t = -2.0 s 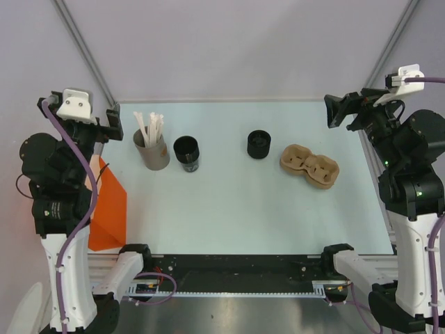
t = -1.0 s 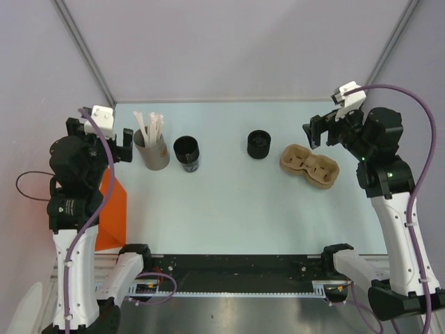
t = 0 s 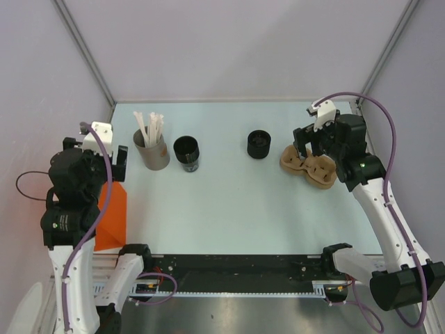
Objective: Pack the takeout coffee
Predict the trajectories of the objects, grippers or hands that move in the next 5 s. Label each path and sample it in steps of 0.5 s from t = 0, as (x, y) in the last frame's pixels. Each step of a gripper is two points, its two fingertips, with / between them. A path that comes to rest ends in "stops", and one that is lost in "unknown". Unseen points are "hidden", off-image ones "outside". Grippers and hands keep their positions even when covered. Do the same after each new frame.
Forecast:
orange paper bag: (92, 197) (94, 197) (108, 195) (147, 189) (168, 197) (191, 194) (212, 197) (215, 201) stops
robot's left gripper: (87, 152)/(119, 157) (106, 163)/(109, 164) (121, 156)/(121, 156) (149, 153)/(149, 153) (186, 168)/(186, 168) (219, 169)/(219, 169) (254, 188)/(254, 189) (254, 158)/(259, 190) (228, 135)/(239, 168) (197, 122)/(215, 154) (189, 123)/(207, 154)
robot's right gripper: (295, 143)/(319, 131) (294, 143)/(318, 131) (294, 143)/(318, 131) (297, 143)/(321, 131) (300, 141)/(325, 132) (311, 146)/(332, 146) (308, 157)/(328, 158) (303, 158)/(321, 158) (303, 162)/(318, 162) (305, 163)/(313, 163) (307, 162)/(314, 162)

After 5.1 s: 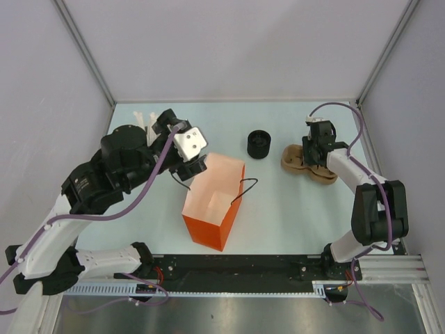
brown pulp cup carrier: (310, 163) (311, 152) (310, 147) (310, 144) (306, 137) (302, 142) (302, 144) (302, 143) (301, 141) stops
brown pulp cup carrier: (309, 166) (310, 155) (309, 150) stops
robot's left gripper: (186, 122)/(205, 153) (171, 119)/(194, 147) (160, 117)/(185, 142) (152, 120)/(178, 146) (150, 122)/(176, 147) (148, 123)/(175, 148) (147, 123)/(174, 148) stops
robot's right gripper: (307, 161)/(314, 160) (308, 151)/(314, 149) (307, 145)/(311, 143) (310, 137)/(315, 135) (302, 137)/(307, 135) (294, 145)/(306, 139) (293, 149)/(307, 142) (293, 149)/(305, 144) (294, 146)/(307, 141) (293, 148)/(305, 144) (298, 143)/(303, 141)

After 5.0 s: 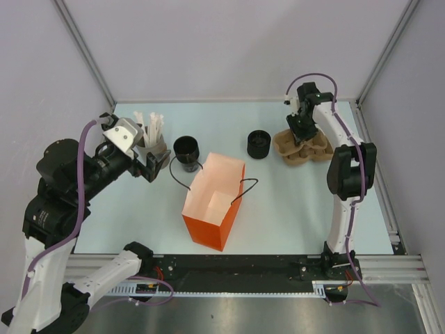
orange paper bag: (215, 201) (215, 201) (215, 201) (215, 201) (215, 200) (215, 199) (215, 197) (215, 195) (214, 193) stops
brown pulp cup carrier: (301, 140) (279, 136) (243, 151) (219, 164) (218, 174) (217, 183) (216, 188) (218, 188) stops
robot's left gripper: (144, 125)/(171, 148) (138, 119)/(167, 139) (141, 115)/(169, 132) (143, 117)/(171, 133) (142, 119)/(170, 136) (156, 129)/(179, 150) (163, 138)/(184, 158) (171, 141)/(174, 144) (164, 137)/(167, 139) stops
robot's right gripper: (297, 144)/(303, 142) (277, 102)/(284, 97) (228, 136)/(231, 128) (214, 176)/(214, 169) (213, 187)/(215, 180) (217, 186)/(220, 180) (217, 191)/(219, 184) (220, 193)/(222, 186) stops

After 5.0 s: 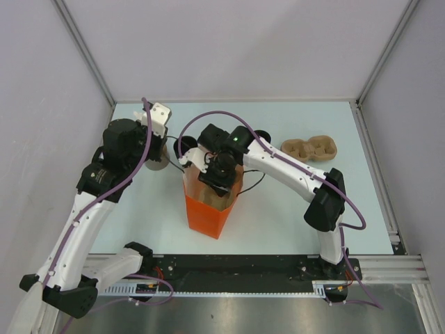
orange paper bag: (213, 191) (209, 190) (208, 190) (208, 189) (208, 189) (208, 189) (207, 189) (202, 184) (185, 184) (164, 186) (140, 182)
brown pulp cup carrier: (218, 191) (215, 193) (214, 195) (213, 196) (213, 196) (213, 196) (213, 196) (207, 190) (190, 189) (170, 191) (146, 188)
robot's left gripper: (162, 136)/(166, 138) (162, 135)/(166, 138) (162, 135)/(167, 138) (163, 136)/(169, 139) (164, 136)/(170, 139) (163, 136)/(170, 139) (164, 137)/(169, 140) (167, 134)/(167, 134) (153, 135)/(153, 135) (123, 141)/(123, 141) (98, 145)/(98, 145)
robot's right gripper: (220, 195)/(222, 189) (219, 199)/(223, 185) (208, 186)/(213, 164) (236, 160)/(241, 129) (236, 181)/(237, 155) (235, 182)/(235, 165) (234, 178)/(234, 176) (231, 174)/(231, 174) (217, 179)/(217, 179) (187, 172)/(187, 172) (165, 174)/(165, 174)

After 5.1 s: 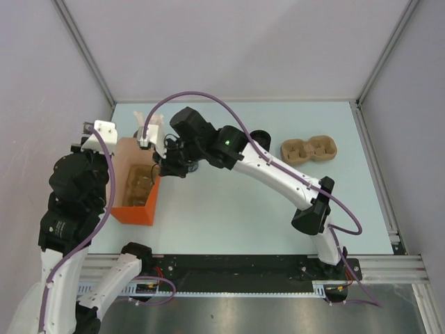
orange paper bag: (134, 181) (119, 184) (111, 188) (108, 189) (96, 191) (92, 192) stops
brown pulp cup carrier: (140, 188) (125, 190) (118, 194) (116, 195) (106, 198) (103, 199) (102, 200) (102, 200) hidden hidden hidden
robot's left gripper: (89, 145)/(89, 145) (79, 148)/(80, 148) (69, 149)/(73, 149) (64, 152)/(72, 152) (56, 152)/(70, 152) (55, 140)/(92, 144) (91, 126)/(125, 138) (159, 127)/(180, 150) (192, 135)/(207, 154) (196, 140)/(211, 156) (196, 147)/(207, 158)
robot's right gripper: (160, 174)/(160, 174) (148, 180)/(148, 180) (146, 184)/(149, 169) (168, 180)/(175, 155) (186, 167)/(193, 140) (217, 162)/(225, 137) (257, 161)/(269, 143) (272, 172)/(286, 157) (272, 178)/(286, 163) (266, 184)/(278, 166) (267, 181)/(281, 163)

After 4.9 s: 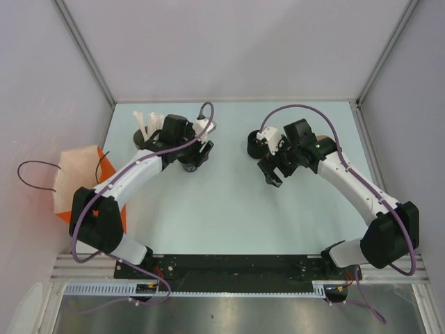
robot's left gripper: (196, 147)/(208, 158) (196, 149)/(203, 156) (197, 150)/(201, 154) (196, 150)/(197, 150) (196, 149)/(196, 149) (194, 145)/(194, 146) (193, 145)/(195, 146) (193, 147)/(196, 150) (195, 148)/(195, 148) (193, 147)/(193, 147) (192, 143)/(192, 143)

